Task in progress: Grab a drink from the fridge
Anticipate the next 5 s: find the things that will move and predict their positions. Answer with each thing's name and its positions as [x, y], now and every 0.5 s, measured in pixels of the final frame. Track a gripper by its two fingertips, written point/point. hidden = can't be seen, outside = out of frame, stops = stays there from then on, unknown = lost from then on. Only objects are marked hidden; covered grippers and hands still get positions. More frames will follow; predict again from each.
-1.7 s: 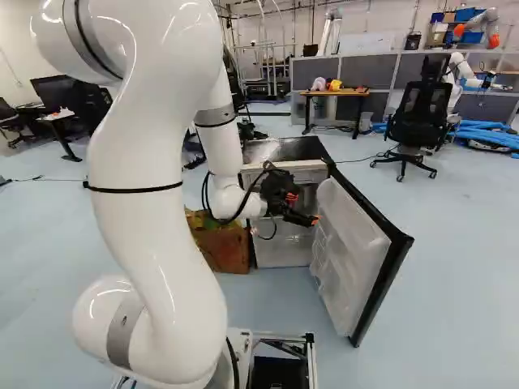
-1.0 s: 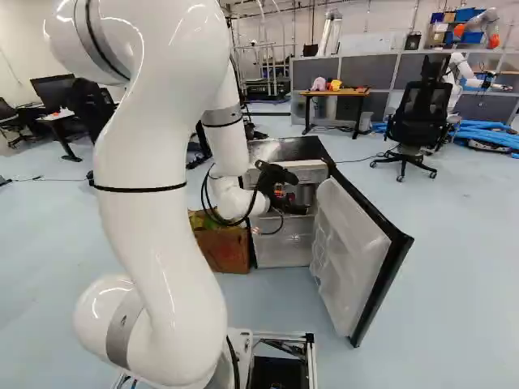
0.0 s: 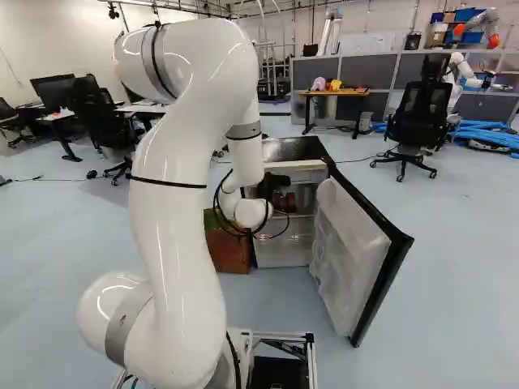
black gripper: [277, 205]/[294, 209] [272, 209]/[293, 213] [267, 213]/[291, 217] [264, 217]/[291, 220] [265, 220]/[292, 223] [266, 221]/[293, 224] [268, 219]/[295, 221] [270, 216]/[297, 219] [270, 213]/[297, 215] stops

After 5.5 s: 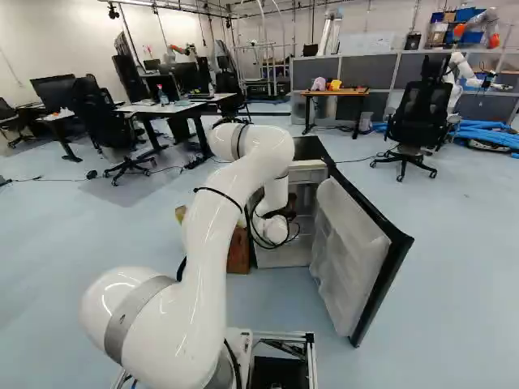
black gripper: [272, 210]/[294, 211] [272, 210]/[293, 211] [272, 209]/[293, 211] [272, 208]/[292, 209] [272, 206]/[292, 208] [273, 204]/[291, 206] [276, 203]/[289, 205] stops

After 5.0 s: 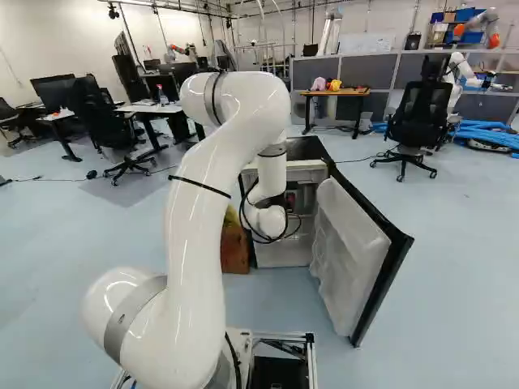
red soda can: hidden hidden [282, 199] [282, 196] [281, 193] [281, 191] [280, 185] [280, 176] [280, 168] [279, 160] [279, 152]
black gripper: [277, 201]/[288, 202] [276, 202]/[288, 203] [276, 199]/[289, 200] [275, 195]/[289, 197] [274, 193]/[289, 194] [273, 191]/[289, 192] [273, 184]/[288, 185] [273, 175]/[288, 176] [272, 167]/[287, 168] [272, 159]/[286, 159] [271, 151]/[286, 151]

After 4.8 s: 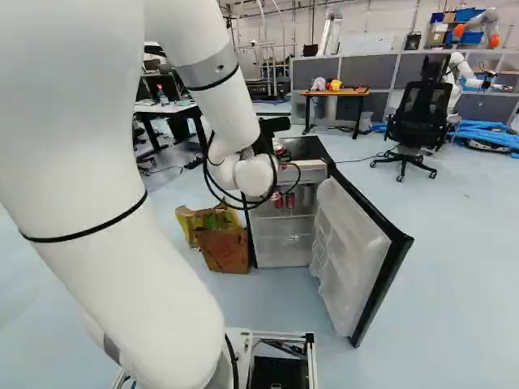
red soda can: [279, 155] [278, 148] [276, 145] [276, 144] [276, 144] [276, 144] [276, 144] [276, 140] [276, 141] [276, 144] [276, 147]
black gripper: [272, 154]/[286, 154] [271, 147]/[285, 147] [270, 144]/[283, 144] [269, 142]/[282, 142] [269, 142]/[282, 142] [269, 143]/[282, 143] [269, 142]/[282, 142] [269, 139]/[282, 139] [269, 139]/[282, 139] [269, 142]/[282, 142] [269, 145]/[283, 145]

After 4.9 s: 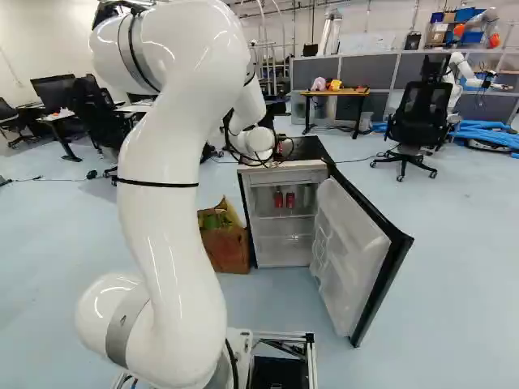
black gripper: [269, 145]/[282, 145] [266, 145]/[285, 145] [261, 145]/[291, 144] [262, 146]/[293, 145] [265, 147]/[297, 146] [273, 147]/[305, 147] [289, 150]/[321, 152] [301, 157]/[337, 161] [311, 161]/[350, 170] [322, 163]/[363, 178] [334, 165]/[374, 186]

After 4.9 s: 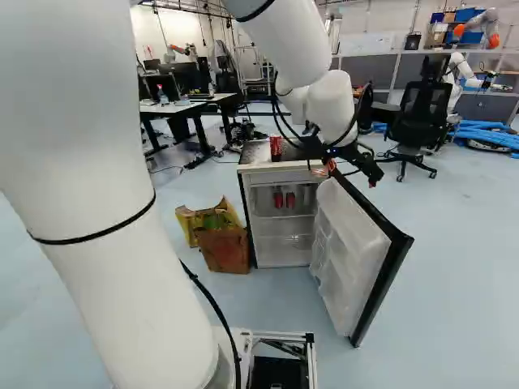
black fridge door with white lining: [358, 252] [358, 252] [358, 252] [358, 252] [358, 252] [358, 252] [358, 252] [358, 252] [358, 252] [355, 253] [343, 255]
black gripper: [331, 165]/[371, 186] [345, 165]/[387, 188] [354, 166]/[395, 193] [362, 168]/[403, 197] [371, 171]/[410, 203] [374, 177]/[410, 212] [373, 184]/[406, 219] [370, 187]/[402, 221] [366, 189]/[398, 224] [361, 189]/[392, 225] [355, 192]/[385, 229]

